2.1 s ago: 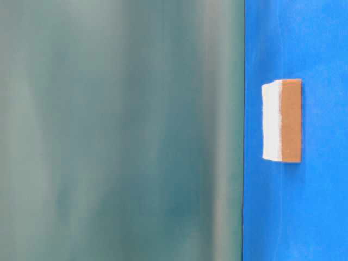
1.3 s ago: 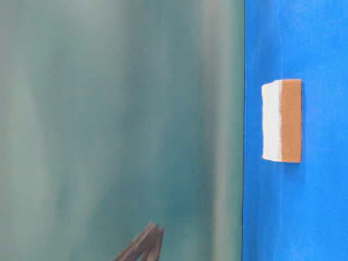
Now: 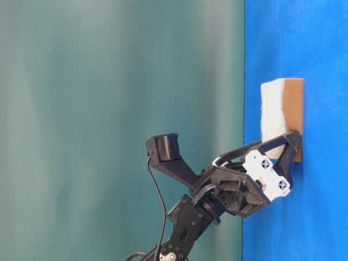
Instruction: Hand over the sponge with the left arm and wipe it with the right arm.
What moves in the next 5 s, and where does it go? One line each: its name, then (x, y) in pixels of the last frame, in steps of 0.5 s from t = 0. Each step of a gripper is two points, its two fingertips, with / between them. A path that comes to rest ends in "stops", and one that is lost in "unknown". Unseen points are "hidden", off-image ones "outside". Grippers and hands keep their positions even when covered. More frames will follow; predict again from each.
white and brown sponge: (282, 120) (259, 124) (224, 131) (216, 127) (217, 129) (220, 131) (227, 135) (228, 134) (223, 121) (224, 105) (299, 100)
left gripper: (299, 134)/(288, 135) (273, 140)/(264, 140) (232, 149)/(226, 149) (226, 148)/(220, 148) (228, 150)/(223, 150) (230, 152)/(224, 151) (233, 155)/(226, 154) (232, 153)/(221, 152) (206, 181)/(194, 176) (178, 219)/(171, 212) (179, 220)/(171, 212)
right gripper: outside outside outside (122, 9)/(115, 12) (153, 59)/(146, 63) (196, 102)/(184, 105) (234, 122)/(216, 117) (230, 119)/(221, 116) (225, 107)/(218, 103) (225, 91)/(219, 88) (295, 87)/(287, 84)

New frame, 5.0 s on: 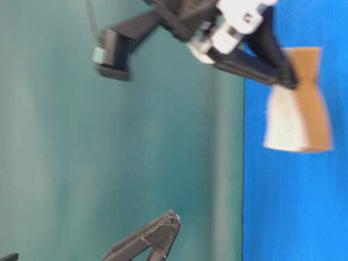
white and brown sponge: (299, 100) (330, 107) (283, 106) (306, 109) (330, 112) (345, 114) (344, 115) (343, 115) (331, 114) (320, 113) (314, 113)
right gripper: (294, 86)/(286, 84) (329, 95)/(321, 93) (283, 97)/(276, 95) (307, 98)/(301, 96) (333, 99)/(327, 97) (347, 100)/(342, 97) (347, 100)/(341, 97) (347, 100)/(340, 97) (334, 101)/(326, 98) (321, 101)/(313, 99) (317, 101)/(303, 99)

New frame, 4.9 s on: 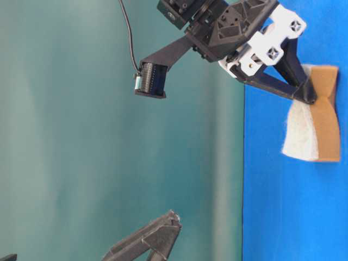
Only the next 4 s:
left gripper: (179, 220)/(172, 212) (179, 220)/(172, 212) (179, 220)/(172, 212) (165, 231)/(158, 223) (151, 241)/(143, 235) (136, 251)/(129, 246) outside outside outside
right gripper: (313, 102)/(305, 99) (332, 101)/(298, 100) (292, 102)/(267, 102) (244, 82)/(225, 85) (196, 62)/(182, 68) (147, 42)/(140, 51) outside outside outside

